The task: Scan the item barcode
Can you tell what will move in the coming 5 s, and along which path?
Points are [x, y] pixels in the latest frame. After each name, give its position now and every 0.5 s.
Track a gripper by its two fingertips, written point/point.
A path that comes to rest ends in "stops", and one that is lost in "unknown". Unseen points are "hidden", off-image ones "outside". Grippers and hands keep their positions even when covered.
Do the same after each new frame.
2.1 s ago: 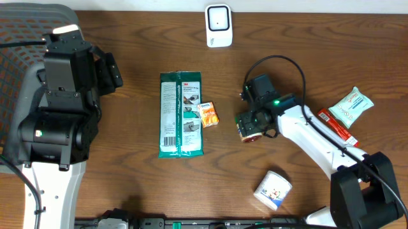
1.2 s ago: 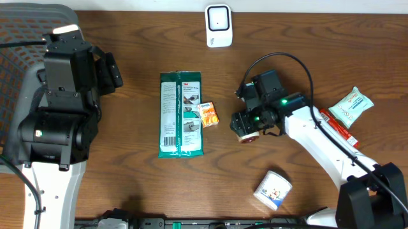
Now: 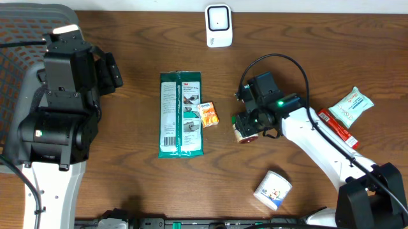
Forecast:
green-lidded jar: [244, 128] [241, 128] [243, 124] [245, 122] [252, 130] [253, 133] [252, 134] [250, 135] stops
robot's right gripper: [237, 127]/[252, 121] [236, 129]/[252, 123] [252, 133]/[269, 126] [247, 122]/[270, 110] [239, 122]/[263, 113] [234, 129]/[257, 124] [228, 131]/[254, 127] [237, 137]/[267, 132] [229, 137]/[257, 133] [232, 137]/[260, 134] [234, 136]/[259, 134]

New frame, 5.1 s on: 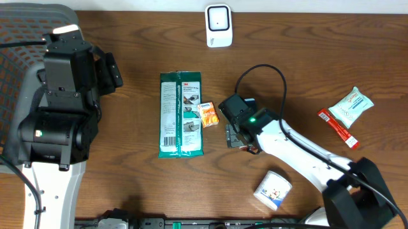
green-lidded jar: [249, 135] [250, 136] [252, 136] [247, 138] [236, 141] [231, 142] [234, 141] [236, 141] hidden [244, 139] [243, 139]
robot's right gripper: [234, 136]/[258, 134] [240, 141]/[257, 139] [232, 139]/[261, 133] [225, 141]/[255, 135] [216, 144]/[244, 139] [207, 143]/[234, 138] [205, 146]/[233, 140] [207, 140]/[222, 134] [216, 150]/[234, 143] [222, 151]/[241, 145] [222, 149]/[242, 142]

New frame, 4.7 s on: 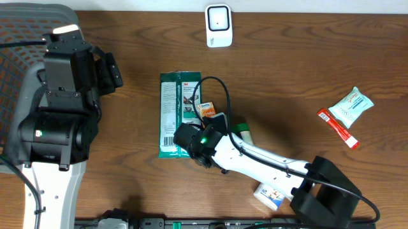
green-lidded jar: [244, 139] [242, 139] [240, 140] [239, 139] [238, 140] [237, 140] [236, 137] [252, 115] [258, 110] [254, 107] [251, 101]
robot's right gripper: [223, 150]/[241, 144] [224, 150]/[242, 143] [226, 148]/[245, 141] [231, 147]/[250, 142] [233, 147]/[252, 142] [229, 147]/[249, 142] [232, 145]/[249, 141] [243, 119]/[260, 117] [255, 117]/[269, 115] [254, 111]/[260, 113] [253, 105]/[252, 108]

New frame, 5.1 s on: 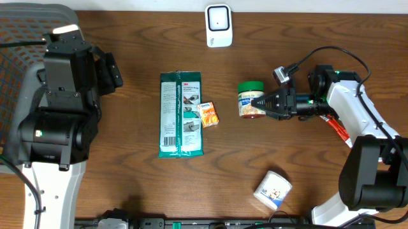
green-lidded jar: [251, 99] [252, 99] [255, 97] [260, 79] [270, 102] [312, 104] [318, 102] [317, 94] [284, 60] [251, 25] [228, 7]
robot's right gripper: [253, 103]/[252, 107] [254, 102]/[253, 108] [257, 98]/[255, 105] [260, 80]/[260, 87] [264, 102]/[276, 112] [302, 102]/[322, 111] [316, 104]/[336, 113] [298, 87]/[317, 94] [255, 62]/[271, 68] [238, 22]/[248, 32] outside/[227, 10]

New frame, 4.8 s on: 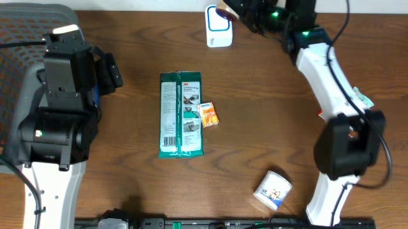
green-lidded jar: [231, 4] [223, 12] [215, 19] [217, 13] [217, 14] [226, 18] [255, 32] [300, 77] [324, 89] [335, 96] [339, 100]
robot's right gripper: outside/[232, 9] [222, 15]/[225, 24] [210, 19]/[214, 27] [212, 11]/[216, 19] [214, 14]/[218, 23] [216, 11]/[219, 20] [252, 36]/[257, 49] [306, 83]/[320, 92] [327, 88]/[344, 94] [317, 99]/[346, 107] [320, 103]/[351, 111]

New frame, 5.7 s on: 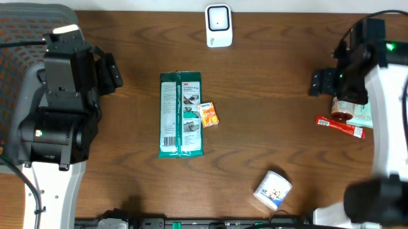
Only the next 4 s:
small orange packet: [208, 114] [208, 114] [208, 114] [208, 114] [208, 114] [208, 114] [210, 115] [214, 116] [226, 110]
robot's right gripper: [308, 92]/[340, 98] [249, 89]/[271, 87] [221, 97]/[233, 97] [210, 115]/[218, 115] [210, 115]/[219, 115] [210, 118]/[219, 118] [213, 118]/[217, 119] [221, 116]/[221, 116] [234, 115]/[234, 115]

